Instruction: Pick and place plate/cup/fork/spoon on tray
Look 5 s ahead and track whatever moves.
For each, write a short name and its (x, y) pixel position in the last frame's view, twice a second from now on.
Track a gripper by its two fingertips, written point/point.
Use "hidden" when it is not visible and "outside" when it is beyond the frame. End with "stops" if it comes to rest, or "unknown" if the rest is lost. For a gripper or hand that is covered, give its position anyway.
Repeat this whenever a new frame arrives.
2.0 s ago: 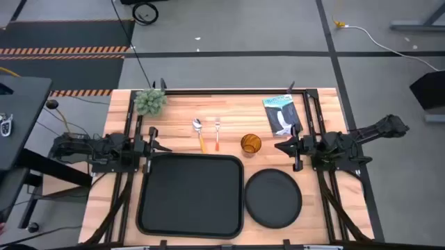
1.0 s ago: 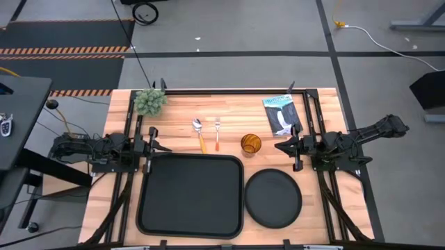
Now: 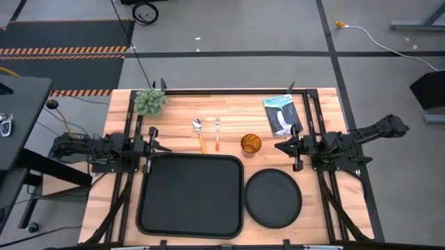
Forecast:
left gripper: (172, 150)/(172, 151) (172, 150)/(172, 151) (172, 150)/(172, 151) (171, 140)/(171, 142) (173, 130)/(173, 132) (191, 129)/(191, 131) (220, 132)/(220, 134) (241, 139)/(240, 142) (247, 142)/(246, 147) (249, 140)/(247, 151) (249, 139)/(247, 152)

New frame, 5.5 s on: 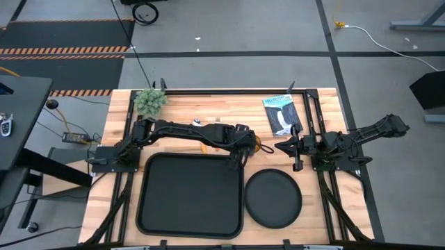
amber cup: (251, 145) hidden hidden hidden (233, 166) stops
left gripper: (250, 139)/(247, 152) (248, 136)/(245, 148) (244, 143)/(241, 154) (237, 160)/(232, 171) (235, 162)/(229, 173) (235, 161)/(229, 174) (236, 157)/(228, 176) (231, 154)/(223, 176) (223, 158)/(216, 178) (226, 179)/(218, 195) (239, 195)/(232, 207)

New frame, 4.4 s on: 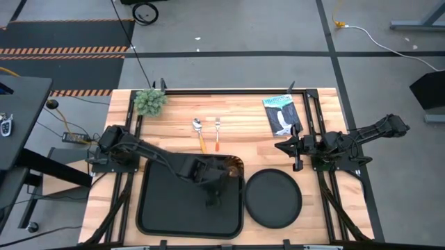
round black plate: (273, 198) (273, 198) (273, 198) (273, 198) (273, 198) (273, 198) (268, 191) (262, 203) (244, 212) (219, 218) (212, 215)
left gripper: (223, 176)/(216, 192) (236, 192)/(229, 205) (247, 205)/(242, 214) (252, 206)/(246, 215) (252, 208)/(246, 213) (250, 208)/(248, 211) (248, 208)/(245, 210) (242, 219)/(239, 221) (228, 228)/(226, 229) (209, 234)/(206, 236) (204, 233)/(202, 235)

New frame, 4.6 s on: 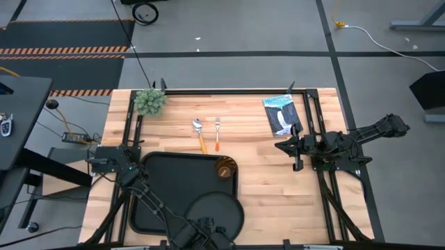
round black plate: (214, 219) (211, 214) (208, 208) (207, 205) stops
left gripper: (205, 235)/(202, 237) (204, 233)/(202, 235) (203, 230)/(201, 233) (204, 225)/(198, 231) (207, 216)/(198, 225) (197, 206)/(187, 215) (182, 196)/(172, 204) (167, 186)/(156, 193) (157, 180)/(145, 186) (154, 179)/(142, 185) (151, 179)/(140, 184)

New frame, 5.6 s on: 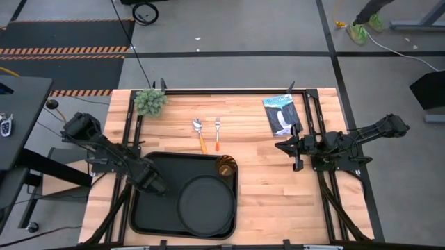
amber cup: (225, 167) (227, 170) (231, 170) (233, 170) (240, 170) stops
round black plate: (207, 205) (208, 209) (213, 210) (215, 210) (221, 210) stops
black rectangular tray: (185, 195) (186, 200) (191, 201) (193, 201) (198, 201) stops
left gripper: (149, 181)/(138, 185) (149, 184)/(139, 188) (148, 184)/(141, 188) (147, 184)/(142, 187) (155, 182)/(149, 185) (164, 178)/(154, 183) (184, 161)/(173, 166) (204, 144)/(193, 149) (218, 133)/(207, 137) (222, 132)/(212, 136) (220, 134)/(212, 137)

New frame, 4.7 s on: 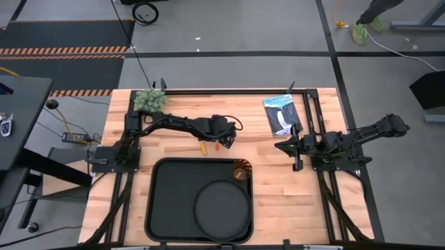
orange-handled fork: (217, 134) (215, 135) (214, 136) (214, 138) (215, 141) hidden (186, 190) (186, 193) (186, 199) (186, 204) (186, 204)
left gripper: (222, 134)/(212, 138) (219, 135)/(212, 137) (217, 135)/(213, 136) (216, 137)/(213, 138) (216, 140)/(213, 141) (205, 165)/(202, 166) (191, 188)/(188, 188) (187, 196)/(184, 195) (187, 201)/(185, 200) (188, 206)/(185, 206) (190, 207)/(183, 205)

